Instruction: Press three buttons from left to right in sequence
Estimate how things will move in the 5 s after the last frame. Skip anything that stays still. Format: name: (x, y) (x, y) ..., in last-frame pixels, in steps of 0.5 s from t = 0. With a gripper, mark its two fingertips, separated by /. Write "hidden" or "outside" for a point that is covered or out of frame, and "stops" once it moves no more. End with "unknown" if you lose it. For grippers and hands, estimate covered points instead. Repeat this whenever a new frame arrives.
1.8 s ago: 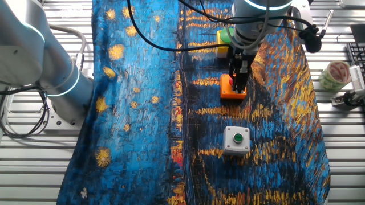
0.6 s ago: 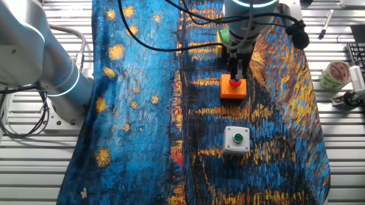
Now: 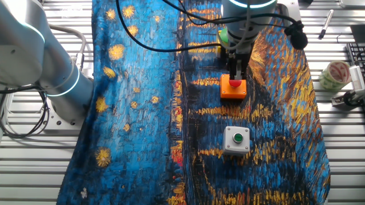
black robot gripper: (236, 79)/(239, 79) (236, 78)/(239, 78) (235, 85)/(238, 85) (234, 95)/(237, 95) (232, 106)/(235, 106) (235, 112)/(238, 112) (238, 117)/(242, 117) (240, 121)/(243, 121) (239, 122)/(242, 122) stops

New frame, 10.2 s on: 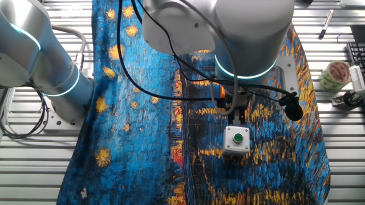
black robot gripper: (235, 124)/(238, 124) (237, 125)/(240, 125) (240, 128)/(244, 128) (243, 132)/(246, 132) (243, 135)/(247, 135) (244, 136)/(247, 136) (244, 136)/(247, 136) (243, 137)/(247, 137) (243, 138)/(247, 138) (244, 141)/(248, 141) (244, 143)/(247, 143)

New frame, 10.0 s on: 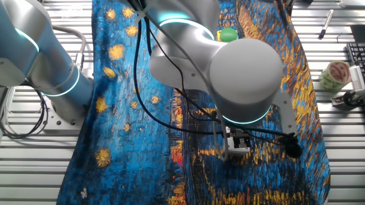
black robot gripper: (240, 146)/(243, 146) (240, 147)/(243, 147) (240, 147)/(243, 147) (241, 146)/(245, 146) (244, 144)/(247, 144) (246, 143)/(249, 143) (246, 142)/(250, 142) (247, 142)/(250, 142) (248, 136)/(252, 136) (248, 126)/(252, 126) (248, 117)/(251, 117)

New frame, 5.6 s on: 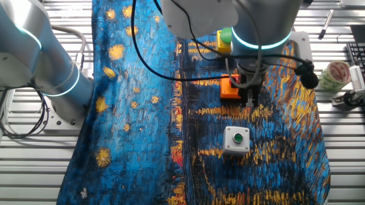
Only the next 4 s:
black robot gripper: (248, 106)/(251, 106) (248, 106)/(251, 106) (248, 106)/(252, 106) (249, 106)/(252, 106) (250, 107)/(253, 107) (251, 107)/(254, 107) (254, 108)/(258, 108) (255, 108)/(259, 107) (252, 106)/(255, 106)

